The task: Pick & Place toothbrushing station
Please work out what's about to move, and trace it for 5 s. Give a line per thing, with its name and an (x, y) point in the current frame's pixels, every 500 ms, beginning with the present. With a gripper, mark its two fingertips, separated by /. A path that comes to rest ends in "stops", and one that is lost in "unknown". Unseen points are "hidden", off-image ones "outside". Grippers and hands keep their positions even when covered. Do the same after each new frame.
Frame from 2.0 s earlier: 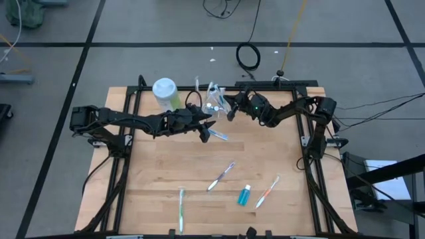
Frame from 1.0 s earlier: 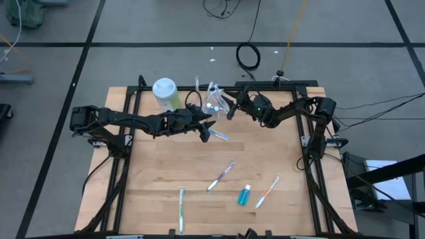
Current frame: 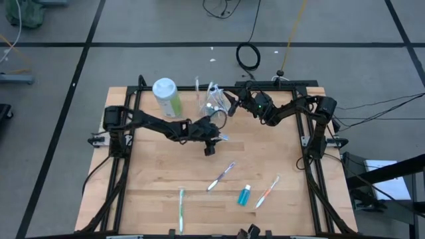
blue toothbrush: (211, 131) (211, 131) (211, 133) (208, 112) (204, 97) (203, 90) (204, 90) (202, 96) (201, 100) (203, 101) (205, 101)
robot's left gripper: (220, 133)/(221, 140) (218, 132)/(218, 138) (216, 135)/(216, 136) (211, 108)/(211, 108) (201, 93)/(201, 93) (207, 89)/(207, 89) (204, 86)/(204, 86) (199, 92)/(199, 92) (200, 100)/(200, 100) (200, 100)/(202, 102) (205, 100)/(208, 103)

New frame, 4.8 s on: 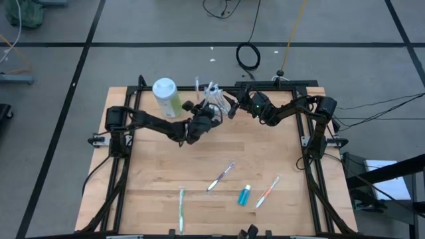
purple toothbrush: (221, 177) (221, 177) (221, 177) (221, 175) (217, 162) (209, 148) (208, 140) (210, 133) (211, 130) stops
robot's left gripper: (204, 99)/(208, 102) (219, 125)/(221, 129) (228, 158)/(228, 162) (227, 169)/(228, 174) (225, 162)/(225, 162) (219, 146)/(219, 146) (209, 117)/(209, 117) (213, 118)/(213, 118) (218, 125)/(218, 126) stops
robot's right gripper: (223, 95)/(226, 92) (223, 99)/(225, 96) (232, 105)/(233, 101) (231, 114)/(233, 111) (228, 122)/(229, 118) (227, 121)/(228, 116) (223, 127)/(223, 122) (219, 128)/(219, 121) (219, 133)/(218, 125) stops

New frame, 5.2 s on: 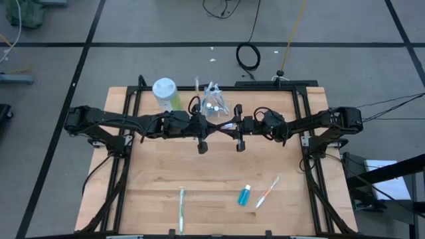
purple toothbrush: (213, 131) (214, 130) (214, 129) (225, 131) (226, 113) (232, 98) (226, 99) (221, 100) stops
robot's left gripper: (220, 125)/(220, 126) (220, 125)/(220, 127) (218, 122)/(219, 124) (209, 112)/(209, 112) (205, 113)/(205, 114) (207, 110)/(208, 112) (207, 112)/(207, 113) (206, 113)/(207, 114) (200, 130)/(201, 132) (187, 156)/(190, 161) (176, 187)/(181, 190)
robot's right gripper: (218, 130)/(218, 127) (218, 128)/(218, 125) (217, 128)/(217, 125) (217, 129)/(217, 127) (221, 110)/(221, 109) (227, 90)/(227, 90) (222, 92)/(222, 91) (220, 98)/(221, 97) (223, 98)/(227, 93) (226, 95)/(230, 88) (227, 95)/(230, 88)

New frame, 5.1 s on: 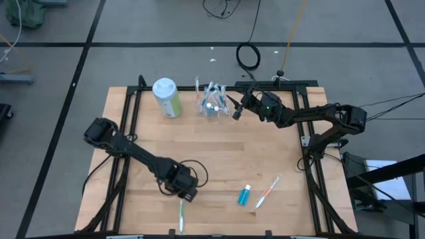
green toothbrush: (181, 210) (180, 211) (178, 211) (178, 208) (181, 200) hidden (200, 93) (201, 93) (201, 94) (200, 96) (198, 97)
robot's left gripper: (177, 192)/(182, 195) (177, 201)/(182, 204) (178, 196)/(183, 199) (180, 195)/(181, 195) (192, 175)/(192, 175) (191, 112)/(191, 112) (197, 89)/(197, 90) (201, 81)/(202, 81) (203, 88)/(203, 89) (196, 90)/(199, 91) (193, 93)/(200, 96)
robot's right gripper: (227, 95)/(230, 88) (224, 99)/(228, 93) (222, 105)/(225, 99) (221, 106)/(224, 99) (221, 106)/(224, 99) (221, 106)/(224, 99) (221, 106)/(224, 99) (221, 106)/(224, 99) (222, 106)/(224, 99) (222, 108)/(224, 101) (220, 112)/(223, 105)

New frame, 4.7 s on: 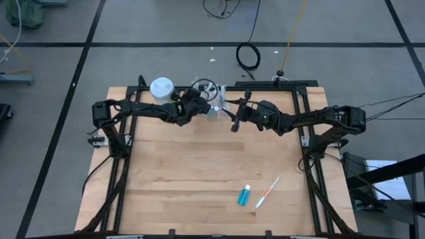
orange toothbrush: (267, 193) (267, 193) (267, 193) (267, 193) (267, 193) (267, 193) (262, 186) (257, 179) (247, 134) (238, 97) (232, 98)
robot's left gripper: (193, 91)/(197, 93) (192, 91)/(199, 95) (194, 96)/(200, 101) (194, 97)/(200, 102) stops
robot's right gripper: (222, 108)/(224, 101) (218, 118)/(220, 111) (225, 137)/(226, 128) (240, 169)/(239, 160) (270, 179)/(268, 171) (271, 185)/(268, 179) (272, 183)/(271, 181) (261, 171)/(261, 171) (241, 125)/(241, 125) (242, 90)/(242, 90) (236, 93)/(236, 93)

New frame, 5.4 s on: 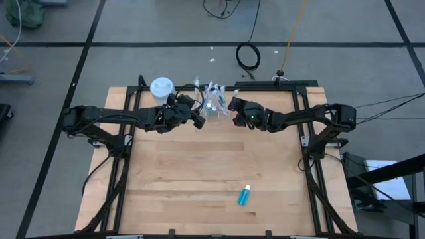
orange toothbrush: (229, 102) (226, 103) (221, 104) (216, 104) stops
robot's left gripper: (195, 100)/(201, 105) (195, 100)/(201, 105) (194, 101)/(201, 106) (195, 101)/(201, 106) (195, 101)/(202, 106) (198, 96)/(204, 100) (207, 98)/(213, 102) (202, 98)/(208, 103) (212, 134)/(215, 141) stops
robot's right gripper: (233, 98)/(233, 98) (229, 102)/(228, 101) (227, 103)/(227, 101) (223, 102)/(224, 99) (219, 106)/(220, 103) (217, 112)/(218, 109) (217, 113)/(218, 110) (223, 112)/(224, 109) (234, 127)/(235, 123) (252, 189)/(249, 186) (247, 208)/(240, 202)

